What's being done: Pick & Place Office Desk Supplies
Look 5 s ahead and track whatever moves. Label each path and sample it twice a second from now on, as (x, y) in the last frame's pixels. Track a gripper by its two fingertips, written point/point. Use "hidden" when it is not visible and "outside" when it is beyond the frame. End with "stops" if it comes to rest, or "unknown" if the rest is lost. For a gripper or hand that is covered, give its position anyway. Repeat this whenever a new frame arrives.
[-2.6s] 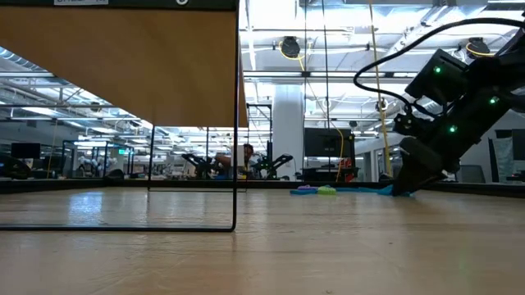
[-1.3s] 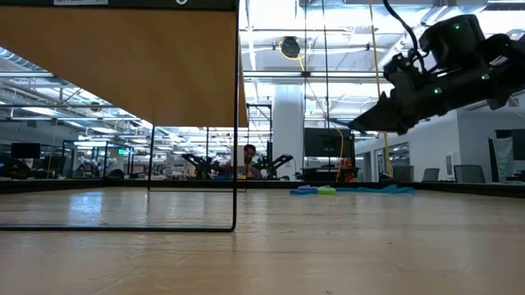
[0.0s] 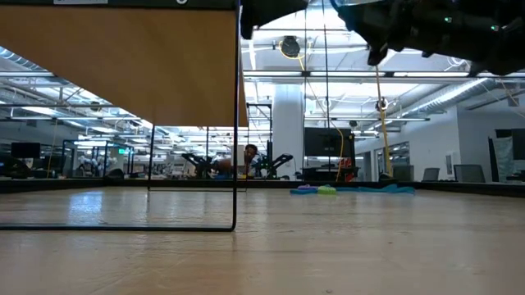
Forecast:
blue rubber band: (339, 8) (329, 4) (329, 4) hidden hidden hidden hidden hidden hidden hidden hidden
robot's left gripper: outside outside outside outside outside (196, 15)/(196, 12) (194, 28)/(201, 8) (193, 15)/outside (171, 13)/outside (176, 26)/(184, 2) (176, 26)/(184, 2)
robot's right gripper: (339, 14)/(339, 14) (322, 11)/(322, 11) (324, 5)/(324, 5) (323, 8)/(323, 8) (332, 1)/(328, 12) (343, 1)/(337, 15) (343, 4)/(337, 18) (337, 24)/(335, 35) (365, 143)/(373, 144) (390, 185)/(398, 184) (397, 198)/(401, 198)

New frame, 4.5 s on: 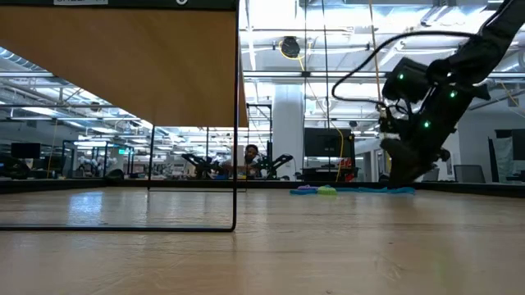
blue rubber band: (396, 189) (390, 189) (381, 189) (327, 128) (326, 49) (339, 5) (341, 3) stops
robot's left gripper: (176, 26)/(184, 2) (176, 26)/(184, 2) (176, 27)/(185, 1) (176, 28)/(186, 3) (207, 11)/outside outside outside outside outside stops
robot's right gripper: (390, 185)/(398, 184) (397, 198)/(401, 198) (376, 185)/(376, 185) (325, 120)/(325, 120) (323, 36)/(323, 36) outside outside outside outside outside outside

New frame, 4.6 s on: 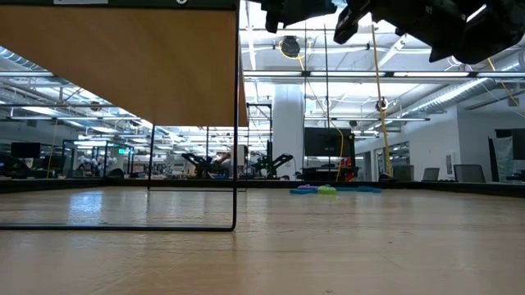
blue rubber band: (338, 1) (337, 1) (334, 1) (326, 2) hidden hidden hidden hidden hidden hidden hidden
robot's left gripper: outside outside outside outside outside outside (209, 33)/(210, 31) (209, 35)/(210, 29) (206, 43)/(213, 20) (205, 40)/(215, 9) outside
robot's right gripper: outside outside outside outside outside outside/(381, 0) outside/(378, 5) outside/(376, 11) outside/(376, 11) outside/(376, 11) (359, 99)/(364, 106)

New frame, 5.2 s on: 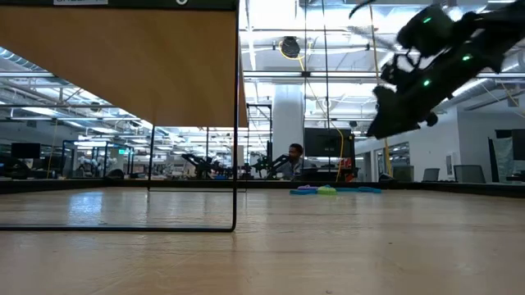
blue rubber band: (369, 189) (369, 189) (369, 189) (363, 177) (348, 147) (333, 118) (325, 74) (323, 21) hidden hidden hidden
robot's left gripper: (185, 6)/outside (188, 22)/outside (188, 24)/outside (188, 24)/outside (188, 25)/outside (189, 26)/outside (225, 13)/outside (275, 4)/outside (323, 17)/outside (326, 23)/outside (335, 12)/outside
robot's right gripper: (368, 133)/(376, 135) (369, 179)/(381, 178) (370, 197)/(381, 196) (378, 200)/(379, 199) (361, 168)/(361, 168) (337, 120)/(337, 120) (320, 64)/(320, 64) (323, 14)/(323, 14) (325, 1)/(325, 1) (323, 6)/(323, 6) (324, 0)/(324, 0)

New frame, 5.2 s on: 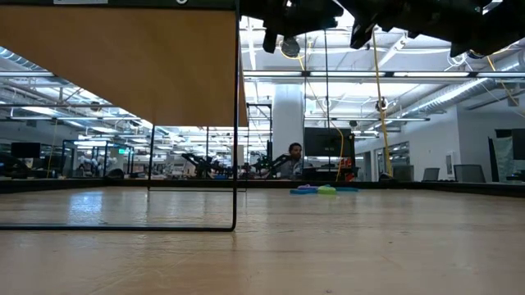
robot's left gripper: (336, 10)/outside outside outside outside (209, 22)/(209, 20) (208, 27)/(211, 17) (205, 36)/(213, 9) (207, 40)/(216, 7) outside (177, 7)/outside (177, 8)/outside
robot's right gripper: outside outside outside outside outside/(347, 0) outside/(347, 2) outside/(347, 3) outside/(346, 6) (342, 51)/(345, 61) (348, 162)/(359, 163) (347, 191)/(357, 190)

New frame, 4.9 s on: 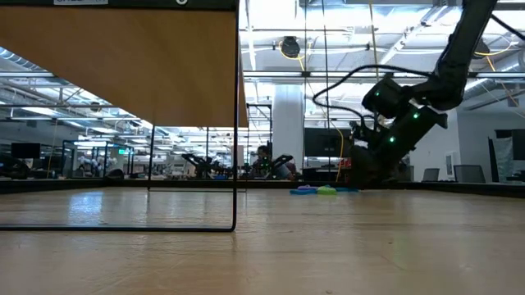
blue rubber band: (346, 189) (344, 189) (341, 189) (324, 139) (302, 72) hidden hidden hidden hidden hidden hidden
robot's left gripper: (177, 7)/outside (182, 19)/outside (184, 21)/outside (184, 21)/outside (196, 1)/outside outside outside outside outside outside outside
robot's right gripper: (348, 186)/(359, 186) (349, 195)/(356, 195) (356, 197)/(356, 197) (333, 144)/(333, 144) (309, 78)/(309, 78) (306, 4)/(306, 4) outside outside outside outside outside

